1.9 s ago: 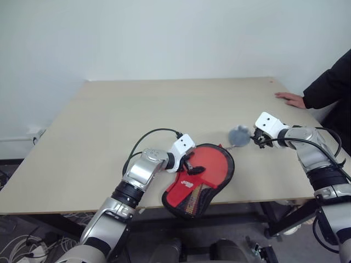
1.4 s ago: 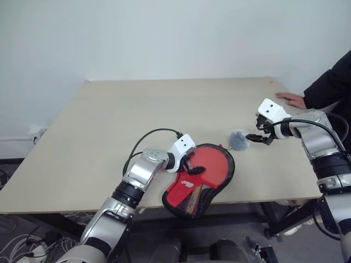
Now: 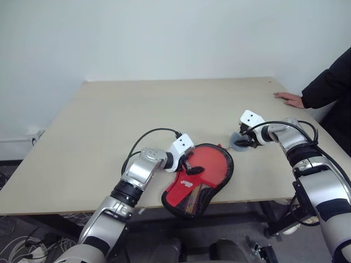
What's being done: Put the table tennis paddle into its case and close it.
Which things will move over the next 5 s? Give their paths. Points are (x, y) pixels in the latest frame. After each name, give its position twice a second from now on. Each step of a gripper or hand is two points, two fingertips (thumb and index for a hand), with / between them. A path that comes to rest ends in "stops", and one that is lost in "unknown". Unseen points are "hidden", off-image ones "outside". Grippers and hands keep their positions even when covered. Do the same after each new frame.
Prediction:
red and black paddle case: (199, 180) (199, 180) (200, 180) (201, 180) (203, 180) (204, 180) (205, 180) (205, 181) (207, 183) stops
red table tennis paddle: (205, 173) (204, 173) (205, 173) (207, 173) (209, 174) (210, 174) (210, 174) (211, 175) stops
blue and white plush keychain: (240, 141) (242, 143) (248, 149) (257, 159) (257, 176) (249, 193) (236, 201) (227, 206) (219, 217) (207, 223) (211, 223)
left gripper: (205, 169)/(194, 153) (204, 169)/(194, 153) (205, 169)/(194, 153) (206, 170)/(196, 154) (207, 170)/(197, 154) (208, 169)/(198, 153) (208, 169)/(198, 152) (209, 169)/(199, 152) (210, 170)/(201, 153) stops
right gripper: (234, 143)/(240, 132) (239, 142)/(242, 137) (245, 149)/(247, 144) (255, 159)/(257, 155) (255, 178)/(257, 169) (248, 196)/(248, 184) (236, 204)/(235, 191) (227, 212)/(225, 198) (221, 224)/(217, 211) (212, 231)/(206, 217) (210, 238)/(198, 212)
human hand: (284, 102)/(274, 96) (284, 102)/(275, 96) (285, 103)/(276, 97) (287, 103)/(278, 97) (291, 105)/(281, 99) (294, 106)/(284, 100) stops

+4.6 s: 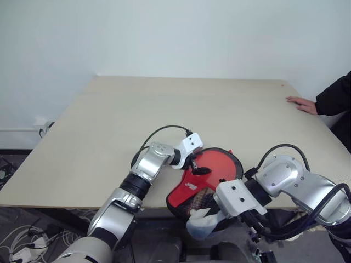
red and black paddle case: (206, 184) (205, 184) (204, 184) (204, 184) (203, 184) (203, 184) (201, 185) (201, 178) (216, 148) (222, 138) (217, 145)
red table tennis paddle: (212, 178) (210, 178) (209, 177) (209, 177) (209, 177) (208, 177) (206, 177) (206, 170) (218, 142) (224, 133) (218, 139)
blue and white plush keychain: (203, 224) (206, 225) (192, 236) (205, 239) (208, 237) (206, 235) (199, 230) (196, 223) (223, 213) (228, 190) (224, 188)
left gripper: (212, 170)/(202, 153) (211, 170)/(202, 153) (207, 170)/(198, 153) (200, 168)/(191, 153) (190, 161)/(182, 152) (180, 150)/(177, 149) (181, 157)/(178, 157) (182, 161)/(179, 160) stops
right gripper: (209, 231)/(203, 217) (215, 236)/(203, 207) (239, 206)/(230, 175) (244, 175)/(243, 153) (241, 171)/(245, 154) (231, 173)/(239, 162) (228, 170)/(234, 164) (231, 158)/(234, 155) (237, 126)/(239, 123) (237, 119)/(236, 113) (233, 124)/(234, 120)
human hand: (297, 107)/(287, 100) (295, 107)/(285, 101) (294, 107)/(284, 100) (294, 107)/(284, 100) (293, 106)/(284, 100) (293, 106)/(283, 100) (289, 105)/(280, 99) (286, 104)/(276, 97) (284, 103)/(274, 97) (279, 101)/(269, 95) (274, 100)/(265, 94)

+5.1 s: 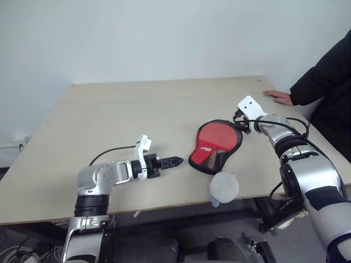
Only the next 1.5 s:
left gripper: (184, 160)/(181, 159) (173, 147)/(165, 146) (152, 138)/(134, 136) (142, 136)/(120, 134)
right gripper: (233, 125)/(233, 122) (220, 105)/(230, 95) (203, 116)/(217, 106) (192, 128)/(208, 118)

